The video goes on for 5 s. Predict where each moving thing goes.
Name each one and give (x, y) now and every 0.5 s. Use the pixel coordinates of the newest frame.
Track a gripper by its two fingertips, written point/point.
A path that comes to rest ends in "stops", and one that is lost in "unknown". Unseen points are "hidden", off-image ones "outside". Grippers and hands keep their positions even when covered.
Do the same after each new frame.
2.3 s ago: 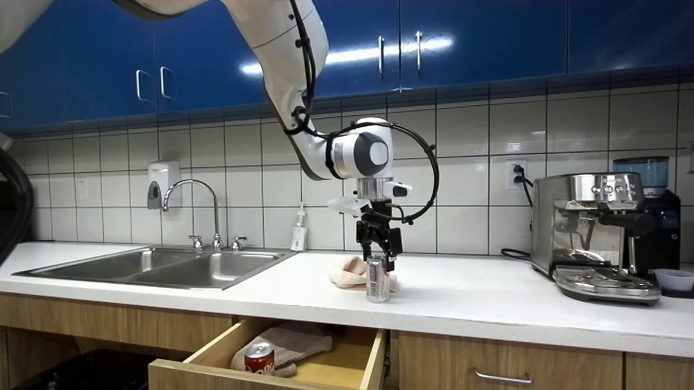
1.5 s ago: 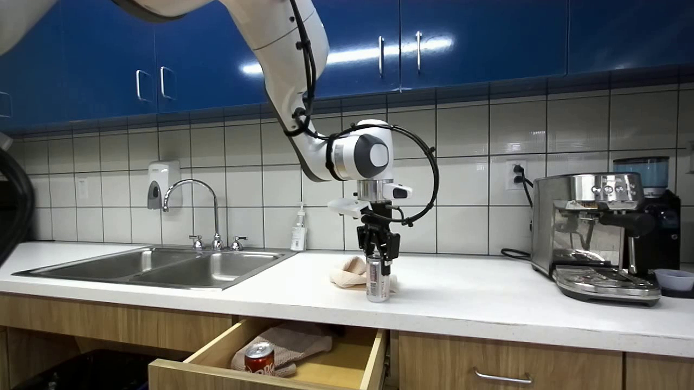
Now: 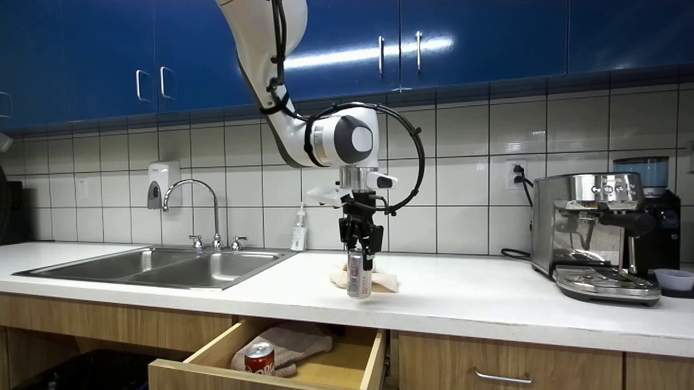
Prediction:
silver soda can: (359, 275) (351, 286) (341, 295) (331, 304) (321, 313) (317, 324) (317, 335) (319, 347) (322, 362) (326, 368) (328, 371)
gripper: (369, 270)/(353, 263) (360, 283)/(344, 276) (351, 290)/(335, 282) (341, 299)/(325, 289) (331, 309)/(315, 299) (327, 319)/(310, 309) (326, 331)/(309, 321) (329, 344)/(312, 333) (330, 360)/(313, 348) (334, 365)/(318, 352) (338, 371)/(322, 358)

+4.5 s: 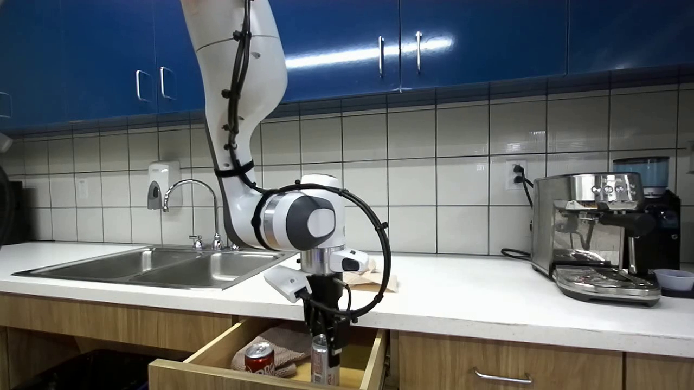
gripper: (334, 365)/(318, 352) (338, 371)/(322, 358) (340, 375)/(325, 362) (342, 377)/(326, 364) (346, 375)/(323, 356) (345, 373)/(322, 354) (338, 362)/(315, 344) (330, 354)/(304, 338) (323, 345)/(294, 331) (312, 343)/(279, 331) (293, 345)/(257, 332)

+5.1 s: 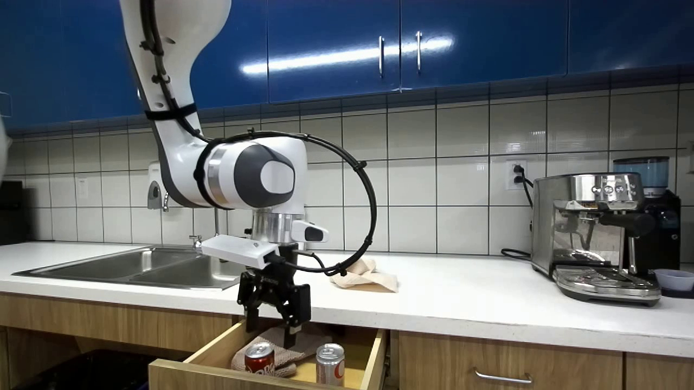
gripper: (290, 346)/(252, 333) (284, 355)/(245, 340) (284, 355)/(245, 341) (277, 363)/(235, 349) (273, 368)/(229, 355) (269, 378)/(223, 365) outside/(221, 382) outside outside outside outside/(252, 389)

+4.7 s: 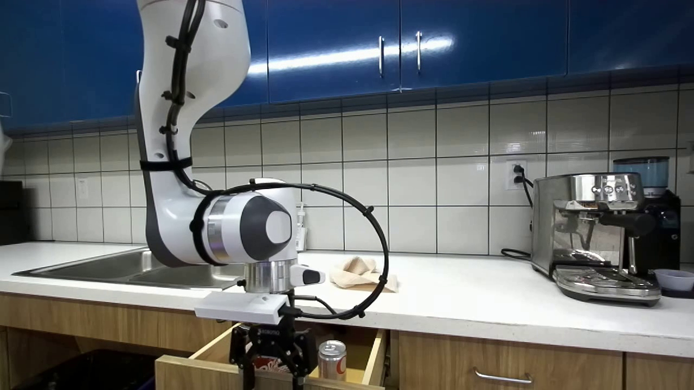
silver soda can: (333, 370) (335, 366) (338, 362) (340, 357) (343, 352) (345, 348) (348, 345) (350, 341) stops
wooden drawer: (284, 369) (286, 367) (289, 366) (292, 364) (294, 363) (297, 362) (299, 360) (302, 359) stops
red soda can: (265, 366) (269, 362) (272, 358) (277, 353) (282, 349) (285, 346) (288, 342) hidden hidden hidden hidden
brownish-pink towel: (284, 346) (286, 343) (289, 339) (292, 335) (294, 332) (297, 330) (299, 328) hidden hidden hidden hidden
gripper: outside outside/(254, 386) (307, 385)/(263, 378) (313, 378)/(271, 370) (317, 374)/(277, 366) (323, 370)/(284, 363) (327, 367)/(288, 361) (330, 362)/(293, 356) (334, 355)/(297, 350) stops

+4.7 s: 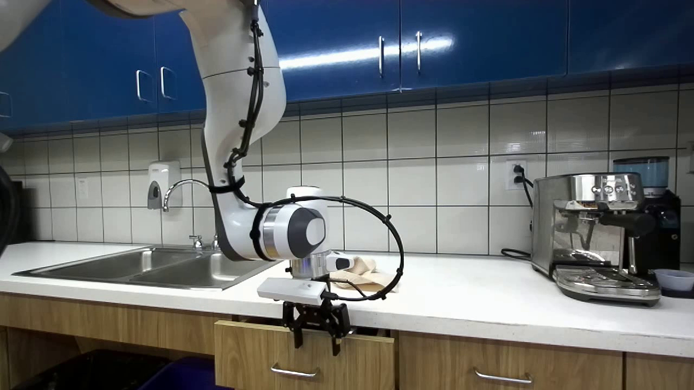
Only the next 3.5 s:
gripper: (335, 353)/(299, 348) (336, 353)/(300, 347) (334, 353)/(299, 347) (321, 354)/(286, 345) (314, 355)/(276, 345) (310, 347)/(269, 337) (316, 325)/(273, 318) (319, 301)/(275, 296)

